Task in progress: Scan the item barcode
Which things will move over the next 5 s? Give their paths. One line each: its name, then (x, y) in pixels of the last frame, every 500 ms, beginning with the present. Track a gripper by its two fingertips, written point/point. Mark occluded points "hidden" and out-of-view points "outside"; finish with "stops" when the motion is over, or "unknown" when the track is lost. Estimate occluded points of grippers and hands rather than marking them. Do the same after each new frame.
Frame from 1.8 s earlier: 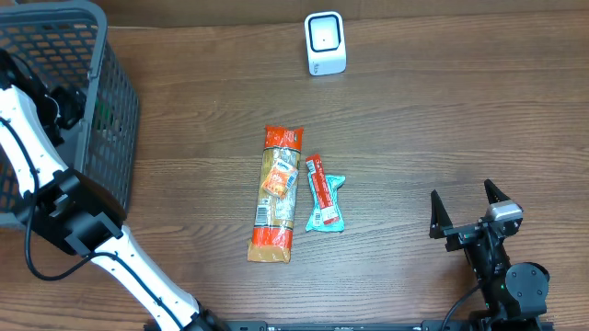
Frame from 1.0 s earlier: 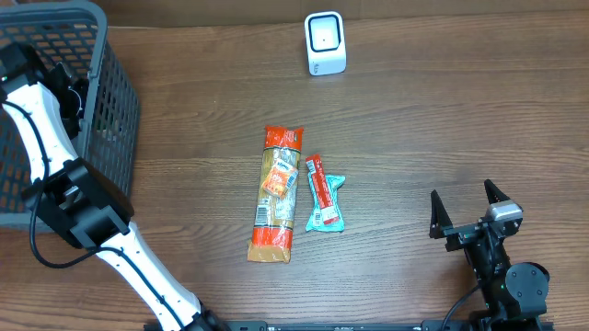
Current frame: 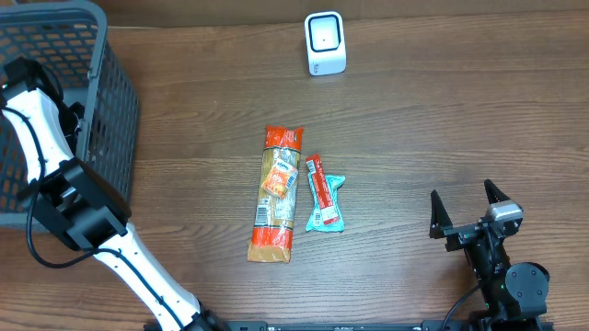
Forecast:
small jar with green lid: hidden (66, 130) hidden hidden (222, 149) (245, 175) (249, 180) (243, 180) (240, 179) stops
robot's left gripper: (77, 154)/(97, 135) (51, 136)/(71, 118) (7, 89)/(30, 64) (128, 87)/(159, 71) (220, 156)/(247, 149) (236, 184)/(259, 177) (234, 184)/(257, 176) (227, 186)/(250, 178) (221, 184)/(248, 175) (211, 177)/(249, 163) (173, 114)/(219, 94)

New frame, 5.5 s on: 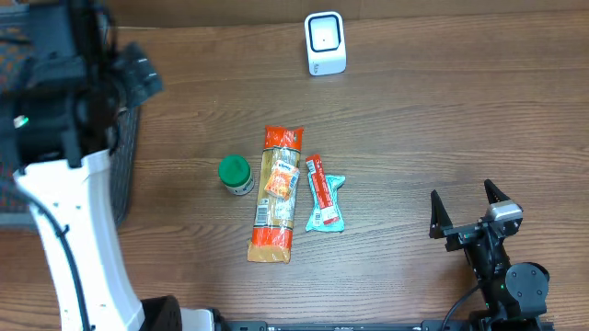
robot's left gripper: (79, 109)/(132, 73) (65, 117)/(119, 80) stops
robot's right gripper: (435, 192)/(486, 181) (435, 192)/(486, 181) (435, 192)/(486, 181) (435, 192)/(486, 181) (427, 195)/(476, 181) (433, 193)/(482, 175) (429, 187)/(467, 179) (407, 207)/(428, 204) (378, 216)/(405, 210) (376, 208)/(404, 202) (368, 204)/(394, 197)

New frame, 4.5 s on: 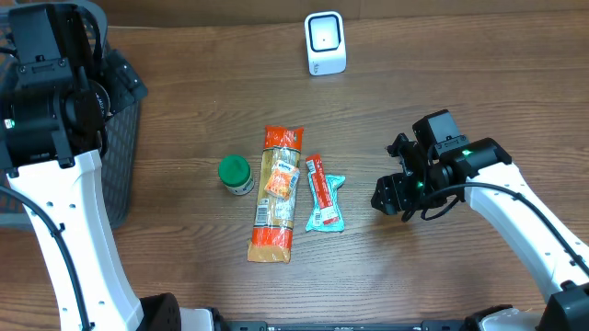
red stick sachet: (321, 189) (321, 189) (321, 189) (321, 189) (321, 189) (321, 189) (324, 190) (328, 191) (324, 193) (322, 210) (322, 212)
robot's right gripper: (376, 208)/(404, 202) (368, 204)/(394, 197) (331, 216)/(356, 206) (328, 210)/(345, 206) (330, 213)/(346, 211) (327, 214)/(344, 212) (329, 214)/(340, 213) (332, 218)/(332, 218) (333, 210)/(333, 210) (341, 245)/(341, 245) (340, 245)/(340, 245)

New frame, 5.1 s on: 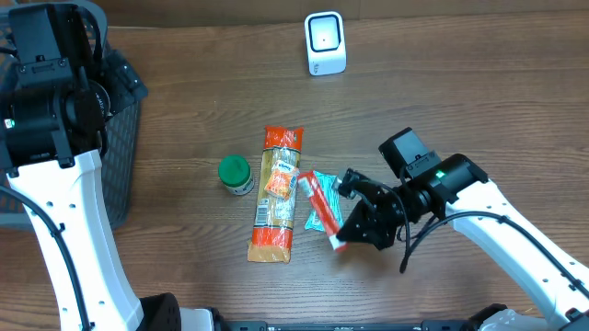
red stick sachet: (322, 211) (331, 92) (331, 61) (331, 37) (335, 44) (338, 51) hidden hidden hidden (343, 54) (345, 56)
robot's right gripper: (341, 240)/(341, 240) (345, 130)/(345, 130) (362, 83)/(362, 83) (359, 55)/(359, 55) (362, 44)/(362, 44) (367, 58)/(367, 58) (366, 66)/(366, 66) (367, 65)/(367, 65) (368, 66)/(368, 66) (373, 63)/(373, 63) (372, 69)/(372, 69)

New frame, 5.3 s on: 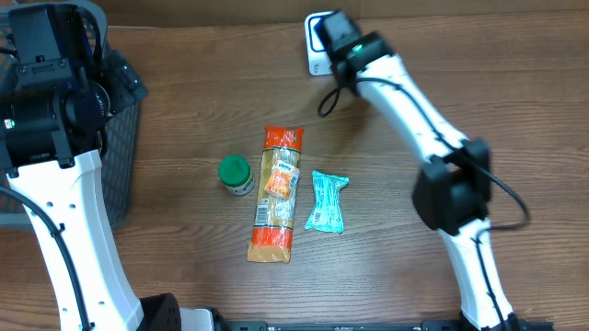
red stick sachet: hidden (483, 75) (504, 133) (512, 156) (512, 156) hidden (512, 156) stops
robot's right gripper: (384, 66)/(384, 66) (486, 96)/(486, 96) (513, 160)/(513, 160) (497, 169)/(538, 171) (426, 138)/(474, 137) (377, 168)/(420, 167) (364, 180)/(405, 177) (362, 178)/(403, 176) (362, 180)/(403, 178) (359, 179)/(399, 177) (358, 177)/(398, 175)

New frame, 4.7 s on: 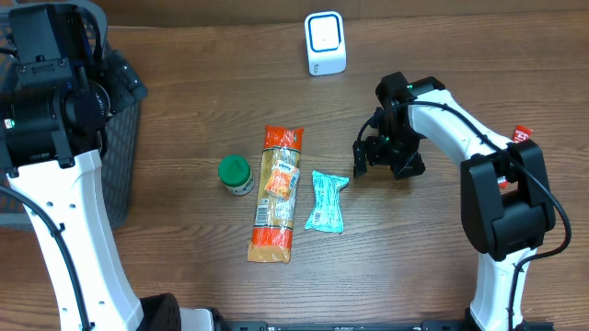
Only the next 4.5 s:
teal snack packet: (327, 202) (327, 202) (327, 202) (327, 202) (327, 202) (327, 202) (327, 202) (338, 194) (355, 181) (355, 181)
robot's right gripper: (359, 178)/(399, 177) (358, 176)/(398, 174) (358, 176)/(397, 175) (346, 176)/(368, 178) (330, 187)/(354, 185) (349, 185)/(349, 185) (331, 208)/(331, 208) (346, 200)/(346, 200) (362, 192)/(362, 192) (372, 190)/(372, 190)

